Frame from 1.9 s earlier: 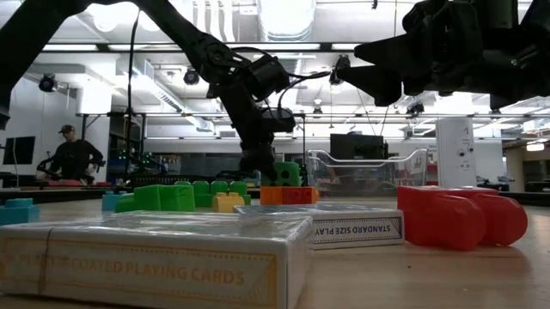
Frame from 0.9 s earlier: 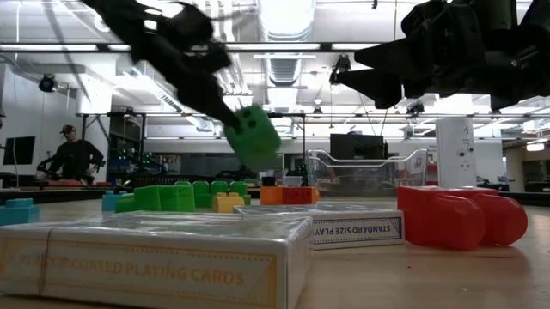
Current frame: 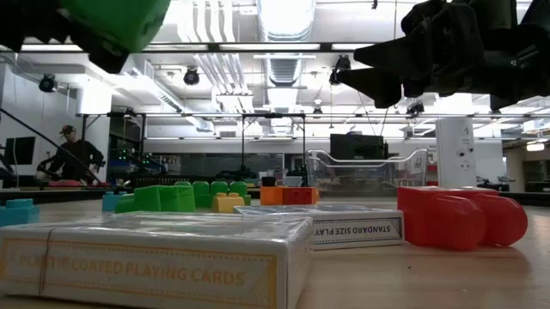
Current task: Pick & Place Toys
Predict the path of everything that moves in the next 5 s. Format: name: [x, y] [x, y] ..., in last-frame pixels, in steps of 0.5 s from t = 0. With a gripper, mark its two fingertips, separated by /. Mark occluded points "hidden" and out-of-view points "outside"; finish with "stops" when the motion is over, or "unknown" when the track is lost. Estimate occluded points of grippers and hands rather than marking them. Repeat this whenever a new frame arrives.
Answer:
green foam die: [116, 4] [31, 17] [12, 40] [7, 59] [10, 73] [6, 66] [3, 58] hidden hidden hidden hidden
robot's left gripper: [109, 17]/outside [11, 7]/outside outside outside outside outside outside outside outside [144, 4]/outside [173, 50]/[167, 43]
robot's right gripper: [352, 57]/[338, 77] [352, 57]/[338, 77] [352, 56]/[338, 77] [352, 56]/[338, 77] [352, 57]/[338, 78] [353, 58]/[338, 79] [353, 58]/[338, 79] [352, 58]/[338, 79] [352, 58]/[338, 79] [352, 56]/[336, 78] [324, 38]/[305, 63]

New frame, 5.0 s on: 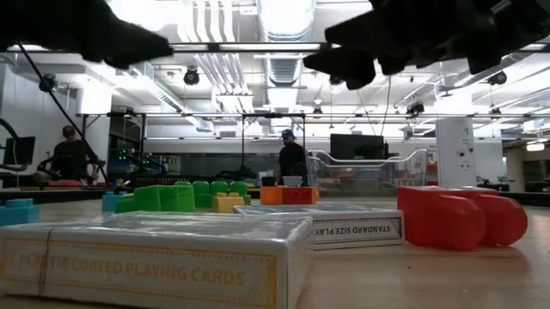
blue and white card box: [320, 226] [320, 226] [320, 226] [320, 226] [320, 226] [320, 226] [320, 226] [301, 211] [268, 164] [258, 124] [254, 112]
robot's left gripper: [173, 50]/[167, 43] [179, 60]/[176, 55] [178, 61]/[176, 56] [178, 62]/[175, 57] [178, 62]/[175, 58] [178, 63]/[175, 58] [178, 63]/[175, 58] [178, 63]/[175, 58] [178, 63]/[175, 57] [183, 68]/[181, 50] [194, 77]/[192, 54]
robot's right gripper: [324, 38]/[305, 63] [320, 41]/[297, 69] [320, 13]/[293, 55] [341, 105]/[300, 125] [365, 190]/[310, 187] [358, 231]/[312, 218] [355, 266]/[314, 242] [335, 249]/[303, 225] [283, 186]/[277, 160] [262, 118]/[267, 91] [257, 103]/[263, 76]

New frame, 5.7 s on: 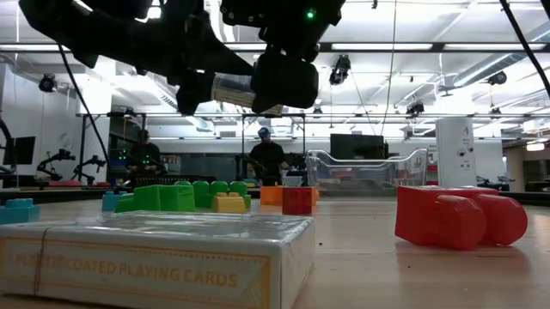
blue and white card box: [249, 94] [240, 92] [228, 91] [206, 100] [176, 131] [169, 156] [169, 164] [175, 167] [181, 169] [187, 171] [187, 171]
robot's left gripper: [248, 90]/[251, 70] [245, 88]/[246, 83] [219, 83]/[219, 78] [196, 95]/[196, 90] [175, 135]/[178, 132] [169, 162]/[173, 160] [170, 168]/[178, 163] [165, 156]/[180, 146] [171, 117]/[182, 104] [179, 63]/[177, 45] [170, 45]/[163, 28]
robot's right gripper: [258, 106]/[263, 79] [258, 105]/[264, 78] [261, 126]/[267, 93] [247, 14]/[234, 28] outside outside outside outside outside [306, 32]/[291, 50] [275, 74]/[244, 119]

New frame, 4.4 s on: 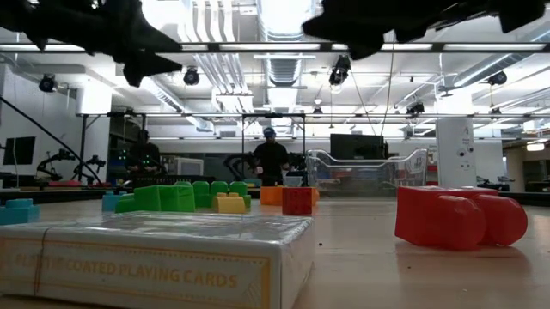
orange and white card box: [151, 259] [151, 259] [151, 259] [159, 257] [180, 250] [201, 244] [220, 200] [240, 131] [255, 74] [260, 64] [256, 61]
robot's left gripper: [181, 68]/[180, 51] [170, 47]/[164, 29] [171, 41]/[165, 23] [171, 41]/[163, 26] [170, 41]/[160, 26] [170, 41]/[160, 25] [172, 33]/[163, 15] [185, 46]/[179, 20] [219, 62]/[219, 36] [219, 74]/[221, 49] [233, 79]/[237, 54]
robot's right gripper: [320, 13]/[304, 31] [285, 53]/[250, 104] [158, 104]/[193, 147] [45, 200]/[183, 217] [160, 296]/[256, 257] outside/[258, 268] [260, 187]/[267, 153] [261, 104]/[266, 72] [266, 92]/[267, 59] [270, 80]/[273, 50] [266, 76]/[270, 47]

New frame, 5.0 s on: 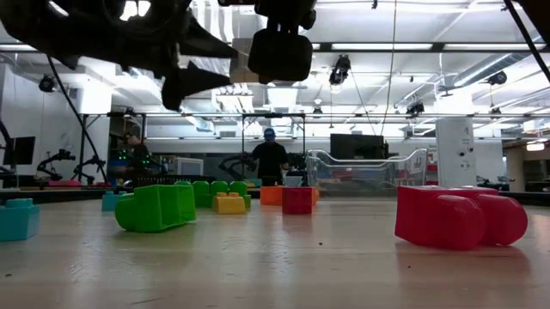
orange and white card box: [256, 61] [254, 64] [234, 66] [214, 68] [192, 82] [175, 111] [164, 133] [161, 152] [161, 162] [162, 166] [163, 170]
robot's left gripper: [233, 79]/[237, 54] [241, 78]/[244, 63] [236, 77]/[236, 72] [202, 70]/[202, 66] [174, 83]/[175, 80] [158, 109]/[161, 108] [150, 133]/[153, 134] [155, 135]/[158, 137] [153, 156]/[156, 158] [149, 151]/[161, 159] [171, 107]/[183, 108]
robot's right gripper: [266, 76]/[270, 47] [264, 77]/[269, 48] [262, 75]/[270, 39] [246, 82]/[252, 46] outside outside outside outside outside outside outside/[297, 6]

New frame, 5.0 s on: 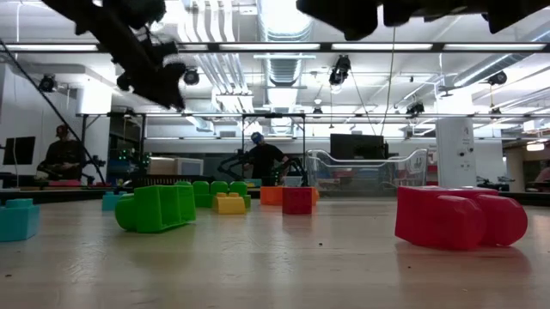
red two-stud toy block: [461, 217] [461, 217] [461, 217] [461, 217] [462, 217] [464, 218] [466, 218] [346, 146] [259, 93] [299, 110] [338, 128]
robot's left gripper: [171, 107]/[183, 108] [184, 77]/[183, 68] stops
robot's right gripper: outside/[297, 6] [365, 74]/[331, 97] [487, 149]/[398, 159] [511, 234]/[405, 211] [459, 204]/[385, 180] [504, 208]/[407, 188] [502, 250]/[426, 225] [432, 208]/[398, 196] [224, 72]/[213, 80] [274, 79]/[276, 82] [336, 130]/[342, 129]

